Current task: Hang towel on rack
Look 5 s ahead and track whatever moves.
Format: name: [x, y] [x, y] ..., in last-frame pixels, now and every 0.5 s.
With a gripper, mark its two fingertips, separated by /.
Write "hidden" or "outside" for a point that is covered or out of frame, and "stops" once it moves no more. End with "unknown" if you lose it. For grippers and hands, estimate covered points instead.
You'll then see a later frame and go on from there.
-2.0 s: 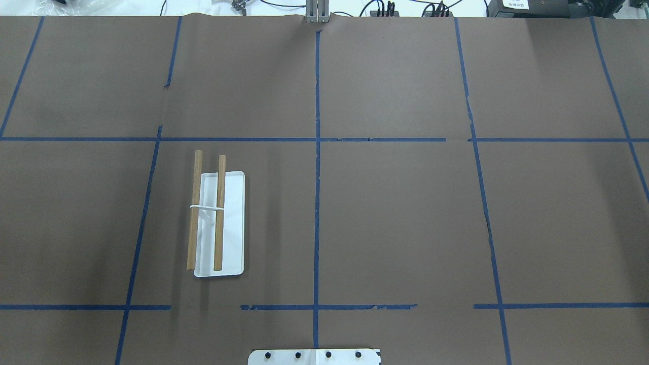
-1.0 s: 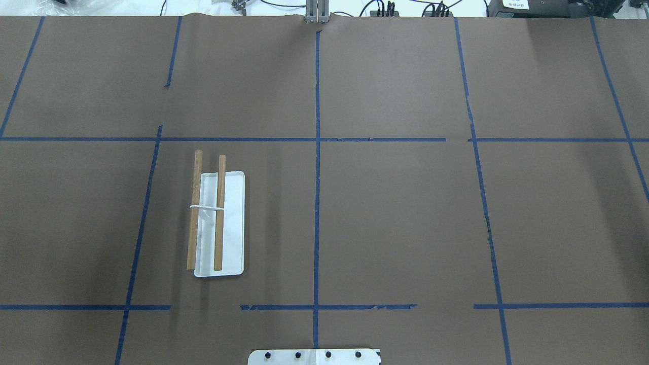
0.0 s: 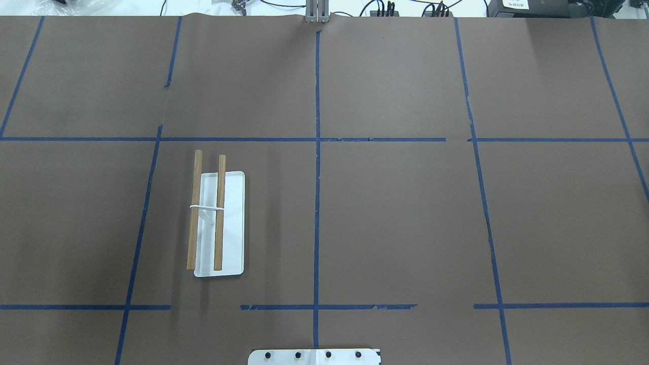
purple towel: hidden hidden hidden hidden hidden hidden [643, 160] [628, 131] [546, 72] [473, 70] [398, 102]
robot's left gripper: outside outside outside outside outside outside outside outside outside/[12, 25] [119, 57]/[155, 43] [205, 91]/[237, 63]
robot's right gripper: outside outside outside outside outside outside outside outside [569, 36]/[571, 36] [478, 55]/[480, 55] [397, 92]/[399, 91]

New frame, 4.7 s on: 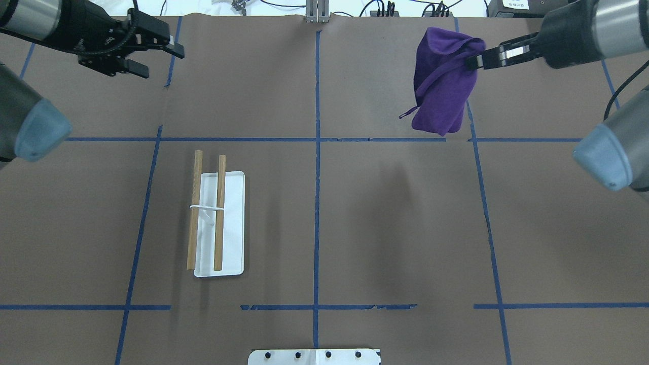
purple towel: [443, 79] [364, 120] [344, 134] [338, 139] [338, 139] [336, 143] [333, 148] [333, 147] [335, 142] [336, 138] [313, 159]
robot's left gripper: [161, 78]/[194, 57] [237, 101]/[270, 71] [286, 120]/[321, 89] [303, 115]/[339, 83] [313, 112]/[341, 88] [329, 101]/[331, 100] [329, 101]/[330, 100] [329, 100]/[330, 100] [332, 99]/[333, 99] [340, 87]/[340, 87] [341, 94]/[342, 93]
robot's right gripper: [442, 71]/[443, 71] [370, 109]/[372, 108] [347, 126]/[349, 125] [343, 128]/[345, 127] [342, 129]/[345, 128] [342, 129]/[344, 128] [342, 129]/[347, 127] [342, 137]/[374, 123] [389, 157]/[429, 142] [458, 156]/[504, 141] [547, 134]/[592, 111]

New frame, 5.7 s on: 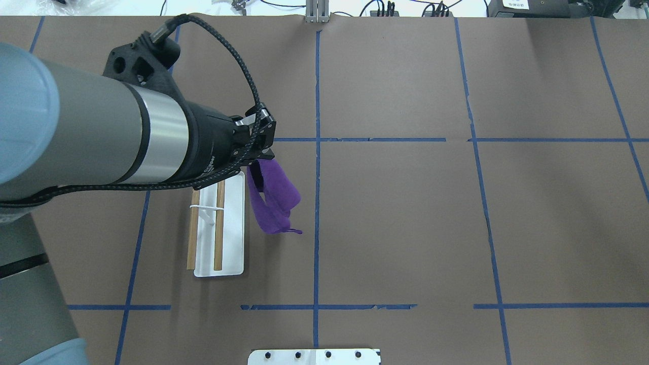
purple towel: [273, 197] [244, 213] [219, 217] [201, 214] [195, 213] [208, 214] [216, 215] stops
robot's left gripper: [273, 150]/[273, 149] [224, 176]/[225, 175] [161, 186]/[162, 186] [102, 195]/[103, 194] [96, 198]/[100, 197] [77, 207]/[119, 197] [73, 191]/[128, 189] [44, 130]/[97, 138] outside/[17, 98] outside outside

